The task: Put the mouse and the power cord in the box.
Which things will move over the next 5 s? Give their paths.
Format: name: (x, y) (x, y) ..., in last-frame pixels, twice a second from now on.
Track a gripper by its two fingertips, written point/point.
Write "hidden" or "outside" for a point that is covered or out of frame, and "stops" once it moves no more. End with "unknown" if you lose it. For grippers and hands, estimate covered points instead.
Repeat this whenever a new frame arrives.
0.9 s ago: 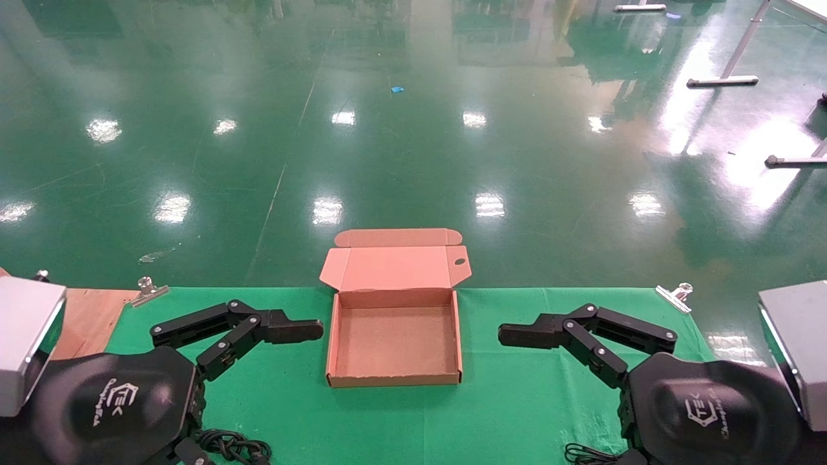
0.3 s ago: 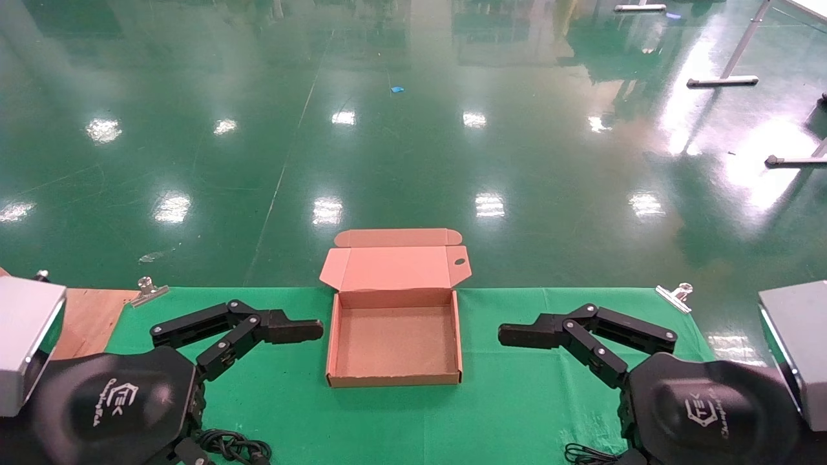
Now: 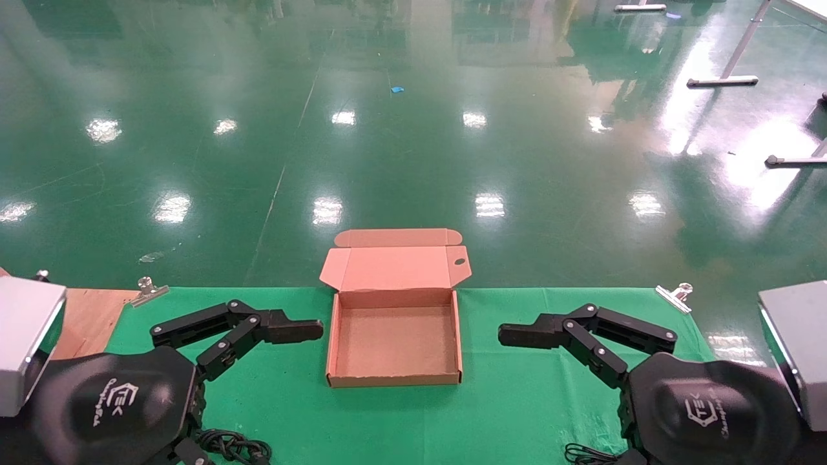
black coiled power cord: (225, 448) (225, 448) (225, 448) (225, 448) (225, 448) (225, 448) (224, 451) (227, 451) (239, 400) (298, 308) (343, 271)
black wired mouse: (700, 460) (700, 460) (700, 460) (700, 460) (700, 460) (700, 460) (700, 460) (698, 460) (640, 414) (549, 343) (491, 298)
robot's left gripper: outside/(312, 359) outside/(305, 433) outside/(255, 433) outside/(250, 421) outside/(239, 416) (216, 464)/(231, 418) outside/(220, 438) (212, 457)/(216, 445) (228, 405)/(232, 394) (282, 309)/(286, 299) (319, 280)/(323, 269)
robot's right gripper: outside/(502, 388) outside/(541, 463) outside/(601, 443) outside/(605, 440) outside/(604, 431) outside/(607, 438) outside/(606, 454) outside/(609, 459) (589, 395)/(588, 391) (524, 304)/(522, 299) (484, 278)/(482, 273)

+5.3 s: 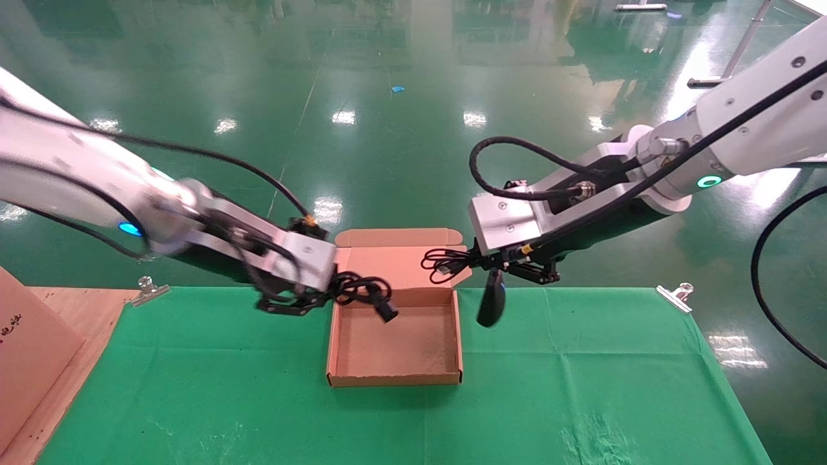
black coiled power cord: (351, 291) (396, 297) (401, 307) (409, 318) (414, 324) stops
black wired mouse: (482, 292) (501, 312) (507, 328) (508, 341) (461, 336) (400, 337) (380, 345) (395, 353) (411, 360) stops
robot's left gripper: (335, 287)/(338, 277) (381, 293)/(383, 284) (390, 315)/(392, 305) (392, 320)/(394, 302) (351, 315)/(353, 277) (239, 336)/(238, 282) (209, 346)/(209, 290) (210, 345)/(210, 290) (229, 357)/(227, 300) (271, 382)/(263, 318) (305, 404)/(296, 331)
robot's right gripper: (484, 277)/(482, 273) (506, 297)/(505, 293) (517, 319)/(516, 314) (502, 325)/(500, 321) (450, 315)/(448, 311) (383, 318)/(382, 314) (377, 327)/(376, 323) (379, 332)/(377, 321) (379, 363)/(379, 332) (379, 399)/(389, 346) (400, 412)/(416, 345)

